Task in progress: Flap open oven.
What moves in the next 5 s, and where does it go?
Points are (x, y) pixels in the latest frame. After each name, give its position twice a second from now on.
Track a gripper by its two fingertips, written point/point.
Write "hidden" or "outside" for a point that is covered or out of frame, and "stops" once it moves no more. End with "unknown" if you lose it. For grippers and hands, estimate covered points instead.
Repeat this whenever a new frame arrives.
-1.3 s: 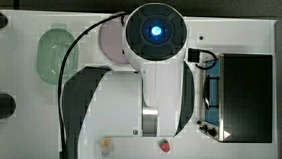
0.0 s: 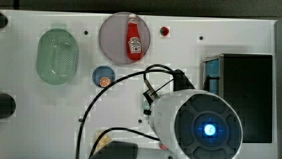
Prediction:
blue oven door with black handle: (211, 91) (211, 91) (211, 91) (211, 91) (211, 91) (211, 91) (211, 91) (203, 91) (194, 91) (190, 91) (187, 90)
gripper: (161, 115)/(155, 106) (181, 107)/(175, 100) (205, 101)/(197, 97) (223, 98)/(215, 96) (222, 99)/(214, 97) (219, 98)/(212, 97) (214, 96)/(206, 95) (199, 92)/(193, 93) (183, 91)/(177, 92) (175, 95)/(170, 95) (172, 93)/(167, 93)

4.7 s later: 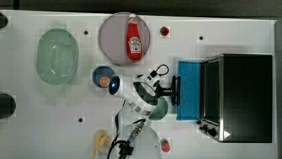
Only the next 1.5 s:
green cup: (156, 108) (154, 110) (153, 123) (152, 122)
gripper: (173, 94)/(169, 94) (171, 93)/(166, 94) (165, 86)/(159, 82) (172, 84)/(166, 76)

